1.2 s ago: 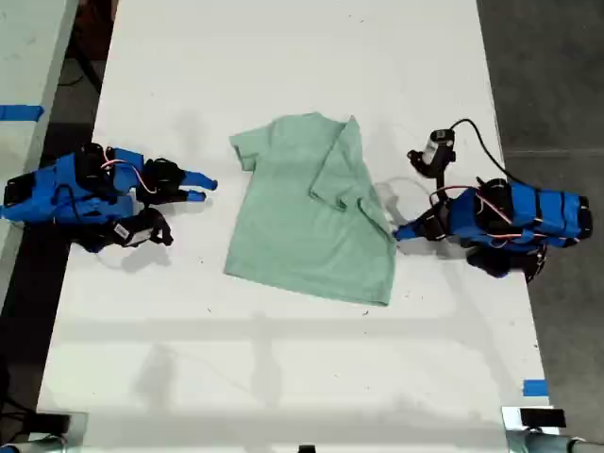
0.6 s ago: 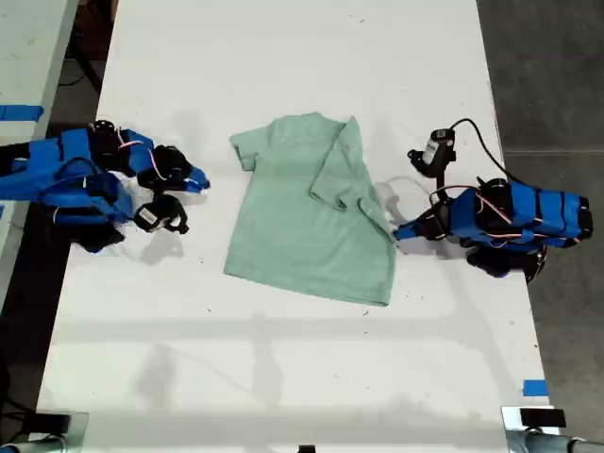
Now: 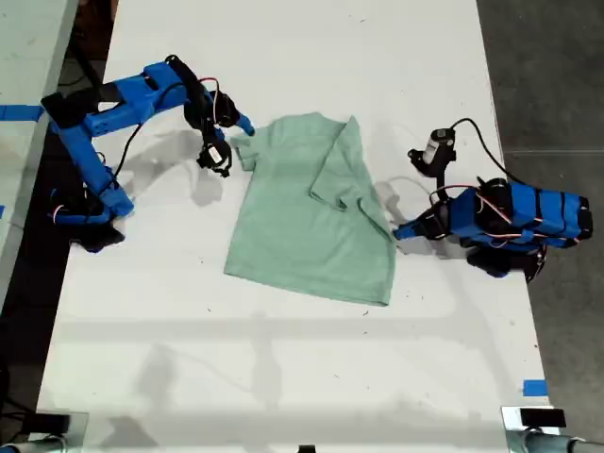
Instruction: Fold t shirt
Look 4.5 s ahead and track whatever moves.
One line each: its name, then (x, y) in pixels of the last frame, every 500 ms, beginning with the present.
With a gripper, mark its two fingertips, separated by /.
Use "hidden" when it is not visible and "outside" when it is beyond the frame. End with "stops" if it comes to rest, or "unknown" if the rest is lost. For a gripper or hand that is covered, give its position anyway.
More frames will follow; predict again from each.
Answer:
mint green t-shirt: (311, 213) (307, 212) (306, 214) (310, 218) (311, 222) stops
robot's left gripper: (231, 132)/(250, 130) (235, 143)/(237, 143) (254, 122)/(255, 122) (307, 150)/(307, 150) (310, 184)/(325, 187) (250, 132)/(254, 130) (207, 197)/(207, 196) (208, 196)/(210, 195) (207, 196)/(208, 196) (209, 198)/(213, 194)

